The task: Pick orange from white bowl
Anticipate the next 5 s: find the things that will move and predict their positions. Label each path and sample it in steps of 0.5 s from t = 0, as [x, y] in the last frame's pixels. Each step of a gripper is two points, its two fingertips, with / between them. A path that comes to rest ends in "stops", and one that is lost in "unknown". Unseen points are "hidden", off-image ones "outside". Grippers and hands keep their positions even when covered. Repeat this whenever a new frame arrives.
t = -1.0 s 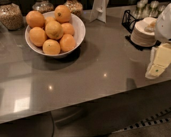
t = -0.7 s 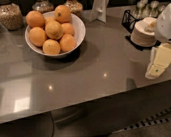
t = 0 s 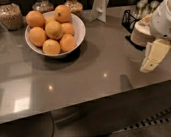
robot gripper: [142, 71]/[139, 23] [131, 64]/[122, 18] [118, 58]/[104, 16] [116, 57]/[102, 14] [114, 52]/[98, 9] [103, 37]/[89, 1] [92, 25]/[79, 0] [90, 18]/[74, 0] [89, 19]/[72, 0] [85, 19]/[65, 0] [81, 19]/[60, 0]

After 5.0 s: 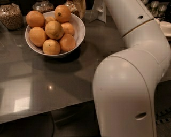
orange with dark stem spot: [63, 14] [63, 14] [63, 14] [63, 14] [63, 14] [63, 14] [63, 14] [63, 14] [62, 14] [64, 12] [65, 9]
robot gripper: [81, 19]/[60, 0] [76, 16]/[54, 0] [74, 18]/[51, 0] [74, 20]/[50, 1] [73, 21]/[49, 4] [74, 22]/[49, 7] [75, 24]/[50, 9] [73, 23]/[52, 10] [71, 21]/[53, 11] [72, 20]/[54, 9] [73, 18]/[57, 5]

